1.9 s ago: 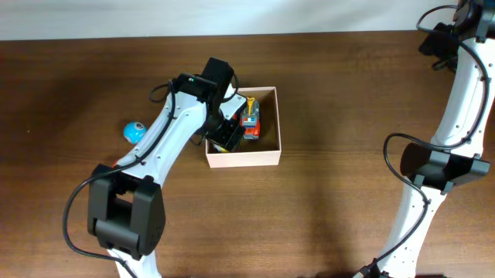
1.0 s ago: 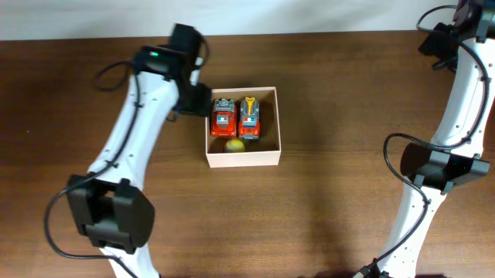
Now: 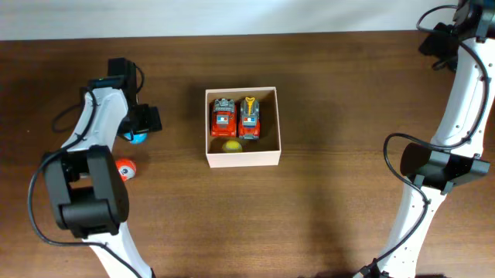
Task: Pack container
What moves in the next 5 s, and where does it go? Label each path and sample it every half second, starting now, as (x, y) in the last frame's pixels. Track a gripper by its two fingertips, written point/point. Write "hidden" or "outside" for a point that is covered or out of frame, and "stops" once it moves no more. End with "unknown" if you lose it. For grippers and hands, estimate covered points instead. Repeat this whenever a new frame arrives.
yellow ball: (232, 148) (232, 148) (231, 148) (231, 148) (231, 148) (229, 148) (226, 148) (223, 148) stops
blue ball: (135, 133) (140, 131) (145, 129) (179, 123) (212, 116) (227, 123) (238, 133) (248, 144) (246, 144) stops
robot's left gripper: (117, 137)/(152, 129) (133, 138)/(151, 134) (142, 135)/(157, 131) (161, 112)/(175, 108) (209, 115)/(223, 118) (236, 131)/(249, 138) (228, 133)/(251, 147) (227, 132)/(250, 145) (159, 118)/(189, 119) (128, 146)/(159, 142) (116, 165)/(148, 154)

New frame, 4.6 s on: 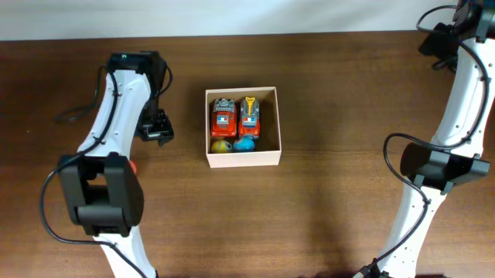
red-orange ball: (124, 169) (123, 171) (122, 172) (131, 172) (139, 172) (148, 173) (155, 176) (155, 181) (156, 184) (153, 188) (143, 196)
robot's left gripper: (126, 150)/(159, 145) (116, 171)/(148, 159) (116, 177)/(143, 164) (114, 176)/(141, 164) (122, 167)/(146, 155) (137, 170)/(159, 158) (146, 174)/(169, 165) (145, 182)/(167, 174) (148, 183)/(164, 177) (143, 183)/(165, 176) (136, 186)/(164, 177)

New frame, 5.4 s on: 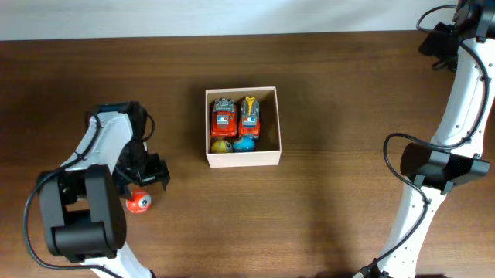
red-orange ball: (138, 202) (136, 202) (135, 203) (135, 199) (135, 192) (134, 193) (137, 200) (143, 198) (161, 171) (191, 108) (224, 131)
robot's left gripper: (134, 200)/(164, 191) (132, 202)/(161, 192) (128, 204)/(157, 194) (127, 209)/(157, 199) (120, 208)/(150, 200) (120, 209)/(149, 199) (127, 202)/(149, 194) (135, 206)/(146, 202) (158, 172)/(168, 166) (191, 105)/(198, 100) (223, 127)/(233, 128)

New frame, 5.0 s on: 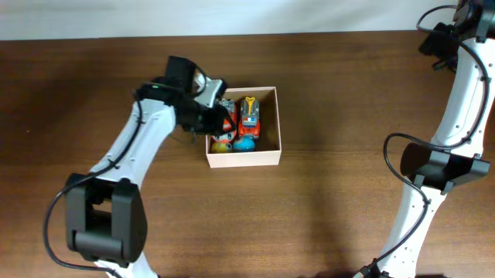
blue ball: (244, 145) (244, 146) (244, 147) (244, 148) (244, 148) (244, 148) (247, 148) (251, 147) (258, 144) stops
red-orange ball: (224, 131) (227, 133) (230, 135) (230, 136) (230, 136) (230, 137) (237, 138) (241, 138) hidden (239, 138) (239, 138)
robot's left gripper: (223, 127)/(233, 128) (219, 129)/(232, 131) (213, 128)/(240, 133) (218, 124)/(236, 128) (225, 119)/(233, 121) (224, 124)/(232, 127) (229, 129)/(237, 132) (239, 132)/(247, 136) (241, 135)/(246, 137) (242, 121)/(247, 124) (238, 122)/(241, 123)

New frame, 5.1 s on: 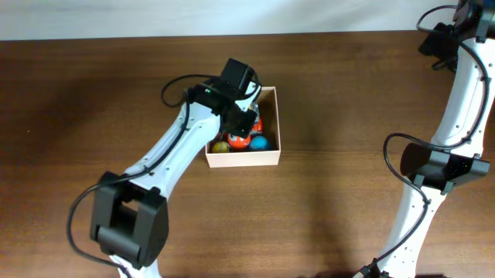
robot's left gripper: (238, 123)/(241, 125) (238, 130)/(240, 131) (237, 136)/(239, 137) (242, 119)/(245, 120) (244, 107)/(247, 108) (233, 100)/(237, 101) (133, 80)/(176, 79) (131, 84)/(175, 84) (108, 73)/(155, 71) (81, 96)/(132, 87) (107, 153)/(151, 146)

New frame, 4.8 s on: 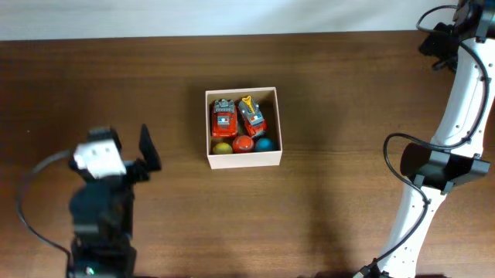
robot's left gripper: (95, 136)/(143, 128) (118, 167)/(160, 163) (122, 178)/(164, 174) stops
robot's right gripper: (434, 53)/(471, 75) (434, 53)/(471, 75) (434, 53)/(471, 75) (434, 53)/(471, 75) (434, 53)/(471, 75) (418, 46)/(456, 67) (374, 20)/(431, 36) (453, 63)/outside (447, 90)/outside (408, 112)/(451, 125) (389, 144)/(427, 152)

